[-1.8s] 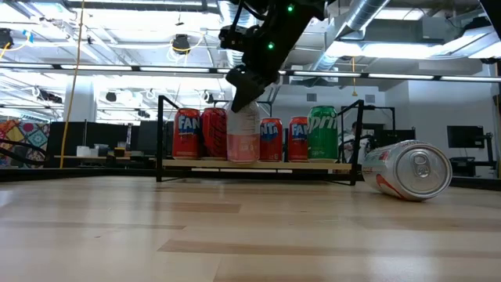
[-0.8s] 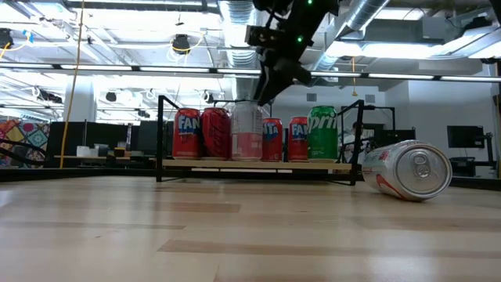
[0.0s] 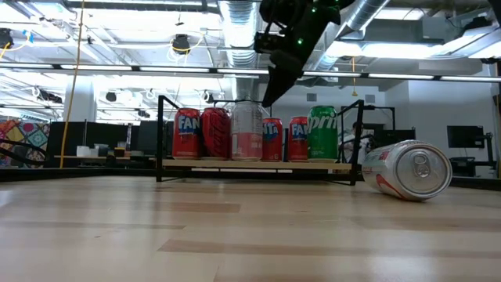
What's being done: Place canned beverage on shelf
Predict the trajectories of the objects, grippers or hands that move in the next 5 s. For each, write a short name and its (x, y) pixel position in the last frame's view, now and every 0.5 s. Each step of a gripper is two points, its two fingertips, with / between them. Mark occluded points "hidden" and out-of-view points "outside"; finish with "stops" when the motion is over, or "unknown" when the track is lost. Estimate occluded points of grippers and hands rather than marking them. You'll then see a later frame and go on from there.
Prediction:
pink and white Spindrift grapefruit can: (247, 132) (245, 131) (244, 131) (238, 122) (213, 81) (213, 2) hidden hidden hidden hidden hidden
robot's right gripper: (263, 105)/(265, 104) (249, 97)/(257, 98) (240, 117)/(253, 116) (237, 111)/(245, 111) (221, 59)/(224, 64) outside outside outside outside outside outside

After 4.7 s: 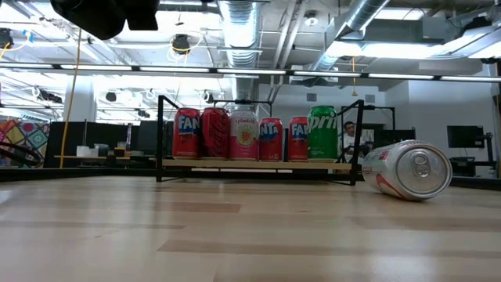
pink and white Spindrift grapefruit can: hidden hidden (235, 56) (232, 61) (228, 62) (225, 62) (222, 63) (223, 63) (225, 63) (246, 94) (258, 101)
robot's left gripper: outside outside (274, 31)/outside (253, 84)/(263, 73) (239, 81)/(253, 80) (236, 79)/(250, 81) (233, 77)/(249, 79) (238, 74)/(252, 76) (227, 83)/(236, 82) (175, 63)/(177, 48) (167, 45)/(166, 22)
robot's right gripper: outside outside outside outside outside/(270, 21) (240, 24)/(249, 47) (227, 31)/(244, 56) (229, 35)/(239, 52) (233, 37)/(240, 52) (248, 67)/(254, 73) (260, 81)/(262, 82)

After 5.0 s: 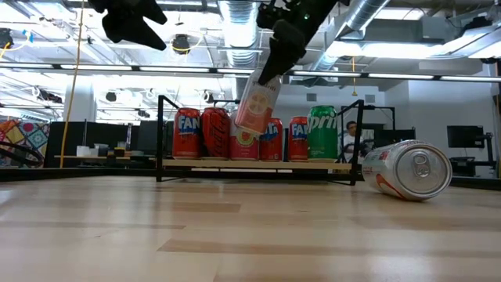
pink and white Spindrift grapefruit can: (258, 101) (258, 118) (248, 116) (243, 130) (246, 131) stops
robot's left gripper: (167, 45)/(166, 22) (168, 46)/(170, 23) (167, 46)/(168, 24) (166, 48)/(166, 27) (165, 49)/(166, 28) (165, 49)/(166, 28) (165, 49)/(166, 28) (165, 49)/(166, 28) (161, 48)/(158, 27) (160, 65)/(154, 41) (170, 67)/(160, 41)
robot's right gripper: (260, 81)/(262, 82) (257, 95)/(257, 93) (247, 96)/(245, 96) (242, 106)/(241, 106) (244, 112)/(243, 111) (248, 113)/(247, 113) (250, 115)/(251, 110) (249, 110)/(252, 105) (279, 59)/(280, 69) (371, 40)/(367, 50) (454, 101)/(411, 94)

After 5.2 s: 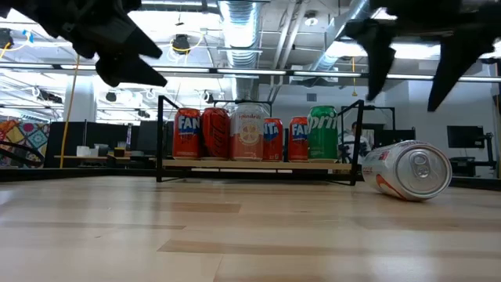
silver Diet Coke can: (407, 170) (404, 170) (378, 169) (295, 97) (281, 97) (283, 115) (286, 125) (283, 131) (275, 134) (285, 146) (283, 148)
robot's left gripper: (168, 79)/(161, 53) (170, 99)/(164, 78) (170, 99)/(165, 78) (171, 99)/(170, 76) (176, 91)/(176, 68) (175, 92)/(176, 70) (175, 92)/(176, 69) (175, 92)/(178, 70) (174, 94)/(176, 71) stops
robot's right gripper: (429, 112)/(378, 102) (420, 153)/(366, 148) (404, 196)/(358, 185) (266, 96)/(273, 101) (276, 82)/(293, 87) (271, 106)/(290, 108) (276, 117)/(295, 119) (270, 122)/(291, 127) (254, 129)/(281, 130) (260, 111)/(285, 105) (264, 82)/(286, 81)

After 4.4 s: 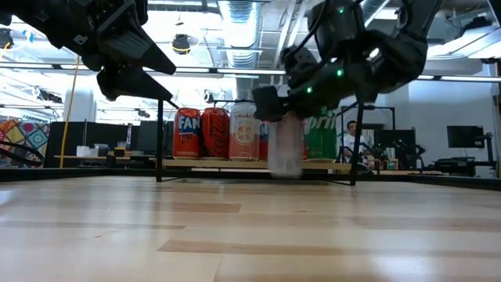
silver Diet Coke can: (285, 146) (283, 148) (282, 150) (280, 152) (280, 152) (278, 147) (281, 125) (289, 107) (290, 112) (293, 123) (290, 128)
robot's left gripper: (174, 95)/(175, 71) (173, 96)/(174, 72) (172, 97)/(173, 73) (170, 100)/(173, 80) stops
robot's right gripper: (258, 115)/(284, 112) (261, 91)/(284, 88) (268, 93)/(276, 89) (274, 113)/(277, 110) (273, 133)/(275, 130) (269, 130)/(275, 129) (267, 96)/(280, 96) (278, 81)/(296, 82) (277, 94)/(295, 92) (275, 102)/(294, 98) (280, 111)/(301, 109)

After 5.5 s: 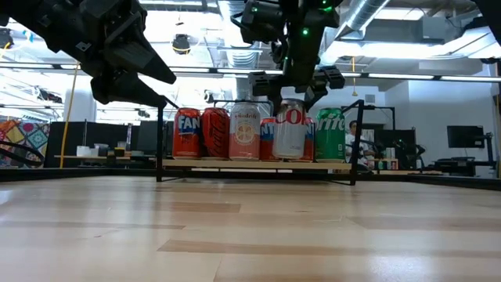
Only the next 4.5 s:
robot's left gripper: (169, 102)/(175, 81) (168, 103)/(173, 81) (168, 104)/(172, 81) (165, 108)/(169, 86) (164, 109)/(169, 89) (163, 110)/(169, 92) (163, 110)/(169, 93) (163, 110)/(169, 93) (163, 110)/(169, 93) (159, 115)/(166, 99)
robot's right gripper: (278, 111)/(302, 108) (268, 113)/(293, 109) (268, 112)/(293, 106) (277, 76)/(289, 67) (293, 97)/(288, 92) (283, 109)/(277, 103) (281, 110)/(281, 109) (277, 107)/(287, 105) (275, 97)/(280, 91) (275, 85)/(272, 85)

